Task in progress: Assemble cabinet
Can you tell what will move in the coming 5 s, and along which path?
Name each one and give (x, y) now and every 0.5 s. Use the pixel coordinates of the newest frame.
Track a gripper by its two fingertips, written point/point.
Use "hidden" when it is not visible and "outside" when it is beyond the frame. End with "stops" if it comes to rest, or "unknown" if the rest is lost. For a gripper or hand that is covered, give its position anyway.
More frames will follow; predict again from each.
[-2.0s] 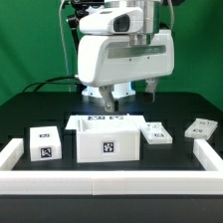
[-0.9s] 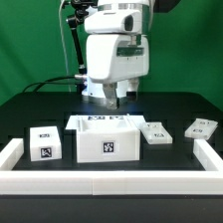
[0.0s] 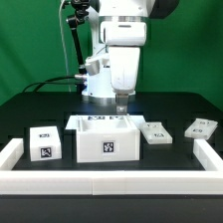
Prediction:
white cabinet body: (107, 139) (107, 139) (107, 139) (107, 139) (107, 139) (107, 139) (105, 139) (118, 148) (154, 153) (166, 155) (170, 156)
gripper: (121, 113)/(120, 104) (118, 115)/(113, 104) (117, 116)/(112, 105) (116, 127)/(112, 115) (113, 137)/(110, 123) (112, 132)/(111, 127) (112, 130)/(112, 129) (124, 137)/(124, 136) (154, 142)/(154, 142) (178, 146)/(177, 145) (180, 150)/(176, 144)

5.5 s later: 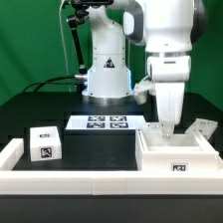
white cabinet door with handle: (201, 129) (201, 129) (201, 129) (201, 129) (201, 129) (201, 129) (200, 127) (193, 120) (185, 119) (175, 124) (175, 124)
gripper: (169, 145)/(166, 131) (180, 112)/(181, 104) (193, 115)/(198, 108) (195, 116)/(203, 108) (201, 126)/(209, 117) (203, 129)/(208, 122) (205, 127)/(206, 126) (201, 121)/(202, 120) (185, 113)/(185, 112) (180, 118)/(180, 117) (178, 121)/(177, 120)

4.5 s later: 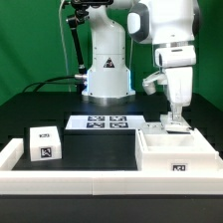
white cabinet door with handle: (175, 124) (175, 124) (176, 125) (178, 127) (179, 128) (181, 131) (182, 136) (185, 140) (186, 142) stops
gripper: (180, 118)/(180, 117) (178, 121)/(177, 120) (179, 121)/(179, 121) (181, 124)/(181, 123) (181, 124)/(180, 123) (184, 127)/(183, 126) (186, 132)/(185, 131) (189, 138)/(188, 137) (189, 140)/(189, 138) (189, 141)/(187, 136) (181, 116)/(179, 106)

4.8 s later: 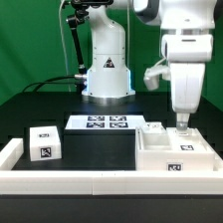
white cabinet door with handle: (156, 133) (156, 133) (156, 133) (156, 133) (156, 133) (156, 133) (156, 133) (154, 130) (147, 115) (145, 117) (146, 120)
gripper: (182, 130)/(181, 121) (175, 103)/(171, 94) (162, 110)/(160, 101) (160, 117)/(149, 107) (158, 127)/(147, 116) (159, 135)/(149, 122) (155, 132)/(151, 126) (153, 129)/(152, 128) (145, 108)/(145, 107) (141, 111)/(141, 110) (142, 113)/(142, 112)

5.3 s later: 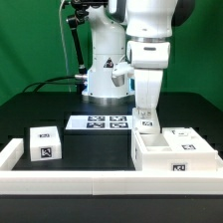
white cabinet door with handle: (146, 121) (146, 122) (146, 123) (147, 125) (148, 128) (150, 133) (153, 136) (160, 143) stops
gripper: (143, 116)/(142, 114) (142, 116)/(142, 115) (143, 117)/(142, 116) (143, 118)/(143, 117) (144, 122)/(143, 120) (144, 127)/(143, 126) (147, 130)/(146, 128) (155, 140)/(154, 138) (154, 140)/(153, 137) (150, 133)/(147, 123) (142, 119)/(154, 111)

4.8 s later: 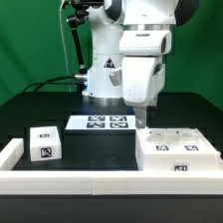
white cabinet body: (176, 157) (176, 157) (176, 157) (176, 157) (176, 157) (176, 157) (176, 157) (176, 157) (176, 156) (175, 151) (176, 142)
white cabinet door with handle: (189, 143) (189, 143) (189, 143) (189, 143) (189, 143) (189, 143) (188, 143) (189, 142) (189, 141) (188, 136) (191, 130)
white cabinet door with handle: (160, 143) (160, 143) (160, 143) (160, 143) (160, 143) (160, 143) (160, 143) (160, 142) (160, 141) (159, 136) (160, 130)
gripper: (143, 128)/(149, 117) (145, 115)/(159, 108) (152, 115)/(169, 109) (150, 117)/(181, 113) (150, 120)/(187, 116) (145, 136)/(183, 133) (150, 150)/(188, 146) (152, 152)/(177, 148) (162, 149)/(166, 149) (164, 145)/(164, 145) (164, 121)/(165, 121)

